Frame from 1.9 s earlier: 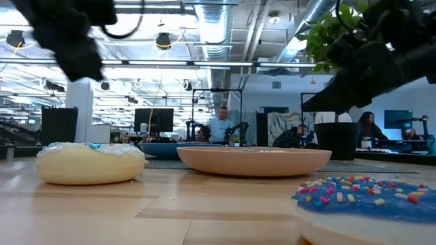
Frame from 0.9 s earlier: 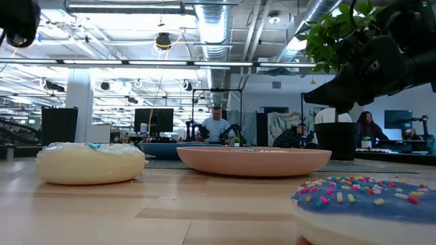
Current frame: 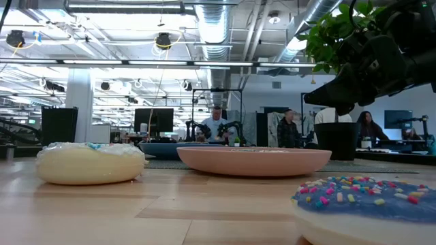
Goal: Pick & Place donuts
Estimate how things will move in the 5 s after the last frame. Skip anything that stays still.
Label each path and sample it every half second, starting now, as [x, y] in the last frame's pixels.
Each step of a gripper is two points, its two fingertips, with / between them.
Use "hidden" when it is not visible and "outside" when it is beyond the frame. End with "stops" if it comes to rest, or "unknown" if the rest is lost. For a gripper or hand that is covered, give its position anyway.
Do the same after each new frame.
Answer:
white donut with green drizzle: hidden hidden hidden hidden hidden [154, 122] [179, 134] [204, 146] [214, 151] stops
robot's left gripper: outside outside outside outside [19, 155]/[15, 152] [199, 83]/[200, 65] [226, 119]/[230, 117] [211, 159]/[214, 159] [214, 158]/[217, 159] [214, 158]/[217, 159] [217, 155]/[223, 158]

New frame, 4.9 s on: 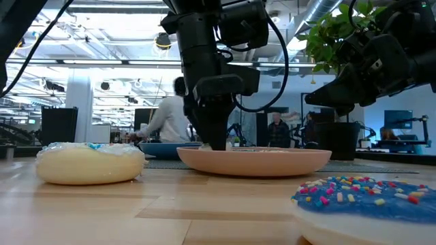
robot's left gripper: [215, 156]/[221, 158] [220, 154]/[227, 157] [222, 126]/[230, 127] [173, 99]/[174, 101] [142, 79]/[141, 79] [128, 109]/[128, 109] [128, 112]/[128, 112] stops
robot's right gripper: [307, 100]/[307, 100] [307, 100]/[307, 100] [307, 100]/[307, 101] [310, 108]/[310, 108] [309, 106]/[309, 106] [271, 87]/[273, 90] [232, 100]/[244, 102] [239, 135]/[249, 136] [245, 138]/[255, 138] [243, 140]/[256, 139] [247, 158]/[260, 156]

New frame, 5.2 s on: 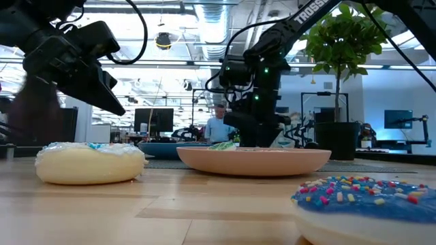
tan donut: hidden hidden [254, 135] [216, 126] [196, 134] [197, 136] stops
robot's right gripper: [248, 157]/[259, 154] [252, 156]/[257, 155] [241, 134]/[247, 134] [191, 103]/[196, 106] [184, 131]/[190, 132] [185, 133]/[193, 134] [181, 132]/[194, 133] [185, 127]/[198, 129] [185, 131]/[197, 132] [186, 129]/[192, 130] [187, 127]/[196, 127]

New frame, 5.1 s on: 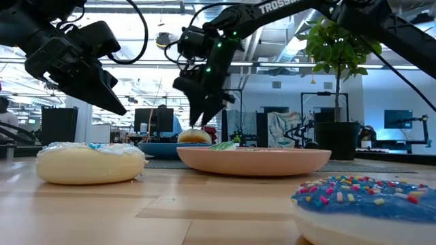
robot's left gripper: [126, 113]/[126, 113] [123, 113]/[122, 113] [122, 112]/[122, 112] [137, 87]/[137, 87] [127, 89]/[127, 89] [83, 105]/[83, 105] [51, 126]/[51, 124] [41, 133]/[35, 121] [24, 138]/[12, 125] outside outside
robot's right gripper: [190, 124]/[200, 125] [204, 88]/[211, 90] [252, 91]/[254, 95] [327, 120]/[324, 126] [324, 125]/[322, 129] stops

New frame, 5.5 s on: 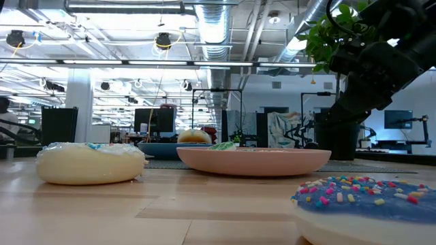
small lavender frosted donut: hidden hidden hidden [129, 106] [237, 133] [238, 148] hidden hidden hidden hidden hidden
robot's left gripper: outside outside outside [165, 117]/[169, 105] [244, 143]/[249, 141] [243, 162]/[249, 161] [247, 155]/[257, 152] [220, 111]/[221, 117] [158, 88]/[157, 95] [128, 98]/[129, 100] [138, 99]/[130, 92]
robot's right gripper: [323, 124]/[321, 128] [323, 123]/[320, 127] [321, 121]/[319, 125] [321, 121]/[319, 125] [321, 121]/[319, 125] [322, 121]/[319, 125] [322, 121]/[319, 125] [323, 122]/[320, 126] [333, 122]/[328, 127] [324, 109]/[320, 116] [321, 104]/[317, 111]

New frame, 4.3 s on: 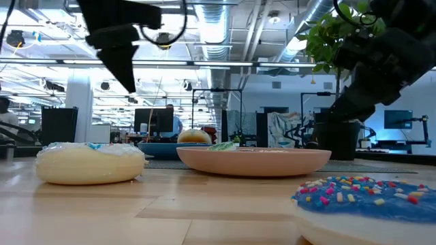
robot's left gripper: [131, 88]/[133, 92] [135, 105]/[130, 103] [128, 102]/[116, 92] [127, 119]/[115, 113] [113, 150]/[98, 148] [119, 149]/[105, 148] [112, 143]/[94, 140] [124, 142]/[102, 139] [126, 158]/[104, 157] [124, 160]/[104, 161] [117, 168]/[103, 170]
robot's right gripper: [329, 118]/[325, 124] [320, 103]/[317, 110] [320, 104]/[317, 111] [318, 118]/[315, 123] [315, 116]/[313, 122] stops

